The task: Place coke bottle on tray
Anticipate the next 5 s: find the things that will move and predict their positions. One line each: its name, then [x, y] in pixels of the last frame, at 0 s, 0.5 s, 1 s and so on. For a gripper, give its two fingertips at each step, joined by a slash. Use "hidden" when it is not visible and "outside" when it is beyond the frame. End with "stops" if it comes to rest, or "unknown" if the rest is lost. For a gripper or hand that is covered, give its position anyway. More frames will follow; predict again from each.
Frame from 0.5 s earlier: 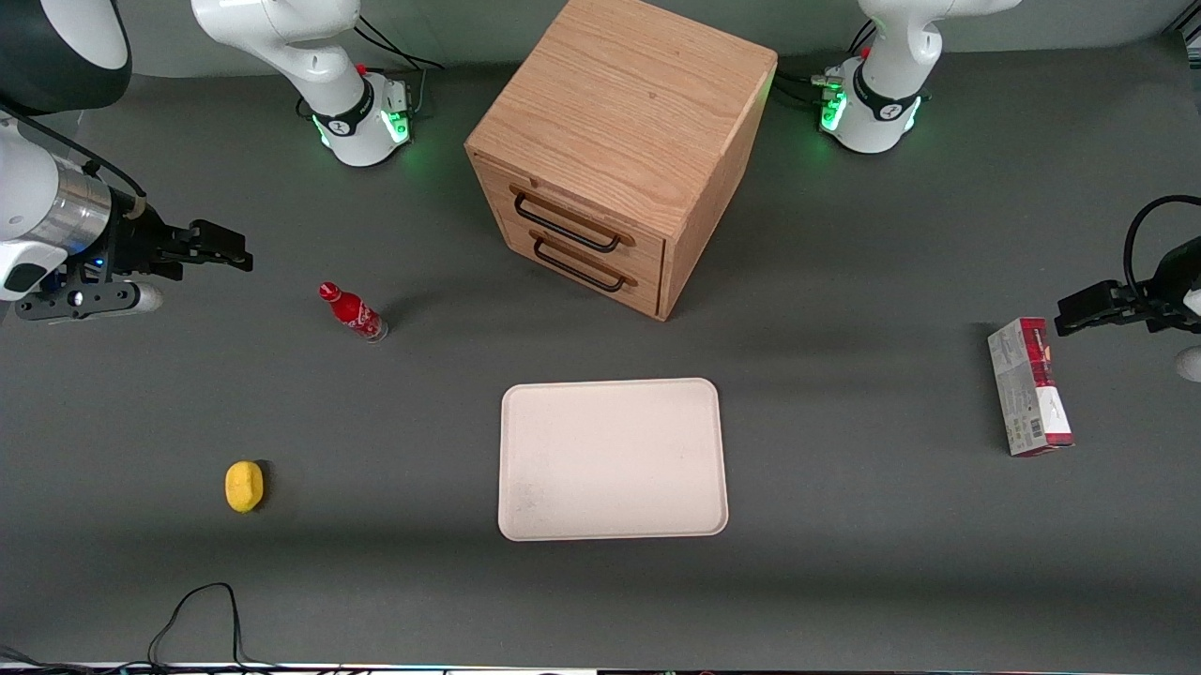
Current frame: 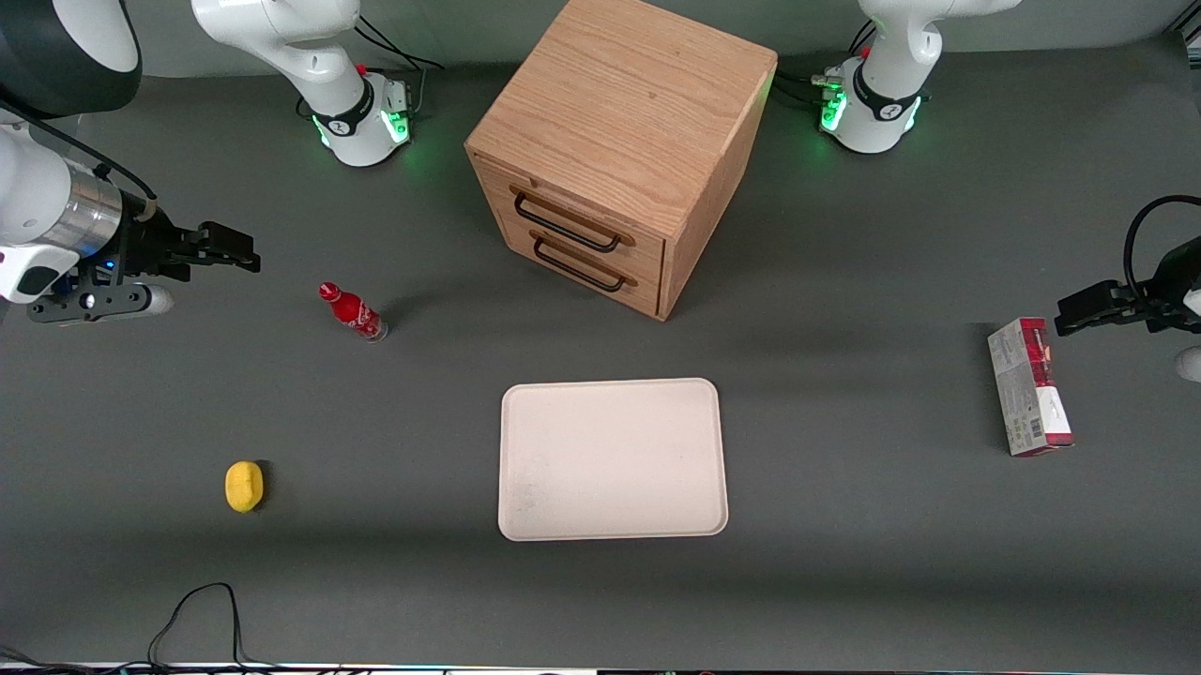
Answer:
red coke bottle: [355, 311] [355, 311] [355, 311] [355, 311] [355, 311] [355, 311] [355, 311] [355, 311] [358, 313] [349, 315] [315, 340]
gripper: [193, 274]/[257, 265] [193, 274]/[257, 265] [196, 215]/[258, 206] [215, 208]/[275, 199] [269, 249]/[323, 241] [300, 282]/[350, 276] [309, 288]/[359, 282] [315, 288]/[358, 282] [332, 288]/[346, 286] [326, 289]/[340, 287] [274, 309]/[292, 307]

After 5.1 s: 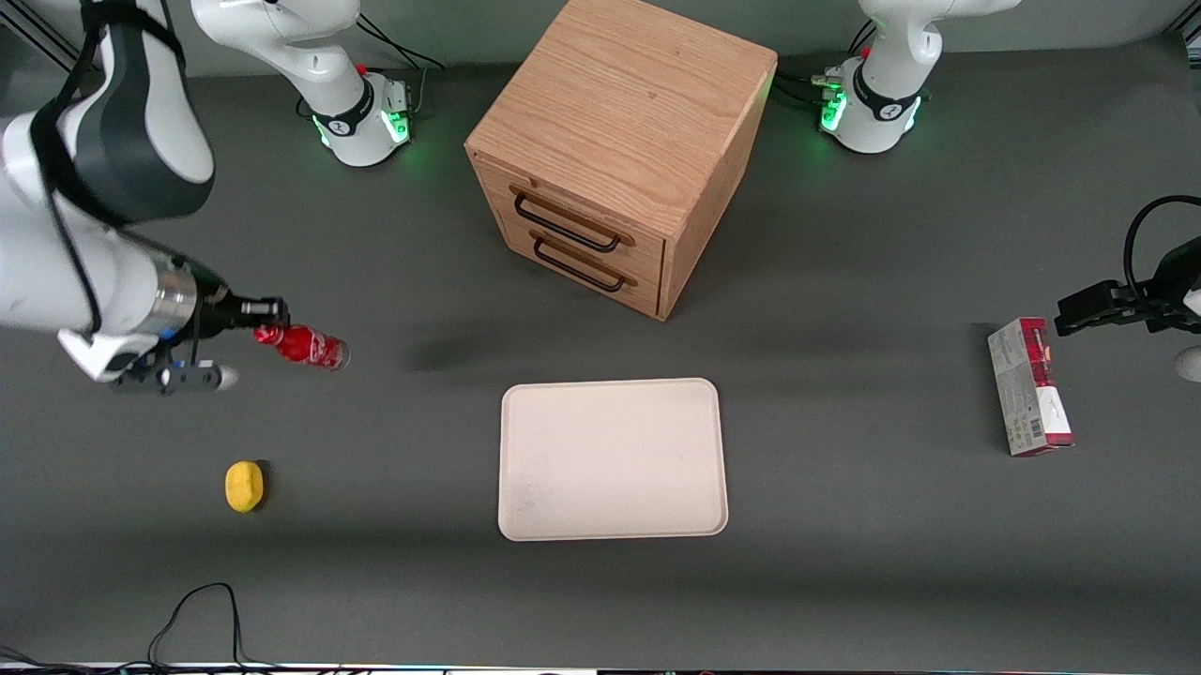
red coke bottle: [306, 347] [373, 384] [441, 422] [482, 465] [494, 488] [506, 492] [514, 493] stops
gripper: [269, 321]/[288, 321] [290, 364]/[308, 366] [413, 396]/[430, 400] [467, 446]/[483, 451] [484, 461]/[499, 467] [494, 467]/[508, 474] [496, 469]/[520, 480] [479, 464]/[529, 487] [457, 443]/[511, 462] [336, 383]/[396, 388] [235, 316]/[296, 312]

